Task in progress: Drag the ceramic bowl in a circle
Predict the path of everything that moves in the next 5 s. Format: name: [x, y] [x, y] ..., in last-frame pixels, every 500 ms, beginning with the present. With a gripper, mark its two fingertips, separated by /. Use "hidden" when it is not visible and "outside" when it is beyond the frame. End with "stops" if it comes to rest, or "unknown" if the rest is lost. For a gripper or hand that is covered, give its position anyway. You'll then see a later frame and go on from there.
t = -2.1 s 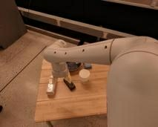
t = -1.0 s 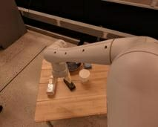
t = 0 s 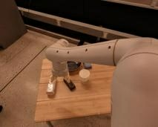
robot's right gripper: [53, 81]/[68, 80] [53, 68]/[67, 73] [58, 67]/[72, 73] [67, 62]/[79, 68] [67, 66]/[80, 67] [68, 66]/[80, 67] [77, 62]/[87, 66] [74, 60]/[84, 62] [73, 60]/[84, 61] [74, 63]/[84, 65] [70, 62]/[80, 64]

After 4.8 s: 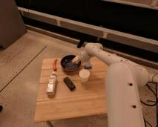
dark ceramic bowl: [71, 63] [67, 63] [66, 63] [65, 64] [64, 65] [66, 67] [68, 69] [71, 67] [70, 63] [65, 63] [62, 65]
black rectangular remote: [69, 84] [69, 84] [69, 84] [69, 84] [69, 84] [70, 85] [70, 86] [69, 87] stops
robot's right gripper: [72, 62]/[82, 64] [67, 64]/[77, 65] [68, 65]/[76, 66] [72, 64]/[74, 64] [74, 62]/[75, 62] [75, 64]/[75, 64] [77, 67]/[78, 67] [82, 66]/[83, 66] [78, 60]/[79, 60] [73, 60]/[74, 60] [71, 62]/[72, 62]

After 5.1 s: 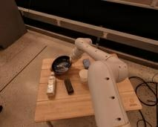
dark ceramic bowl: [61, 65] [69, 66] [76, 67] [73, 65] [69, 63] [64, 62] [59, 65] [63, 69] [66, 67] [68, 65] [68, 64]
robot's right gripper: [71, 63]/[72, 63] [77, 67]/[78, 68] [86, 70]/[87, 70] [86, 63]/[87, 63] [79, 59]/[79, 59] [72, 60]/[72, 60] [69, 64]/[70, 64] [76, 69]/[77, 69] [86, 69]/[87, 70] [81, 63]/[82, 63] [74, 62]/[80, 62]

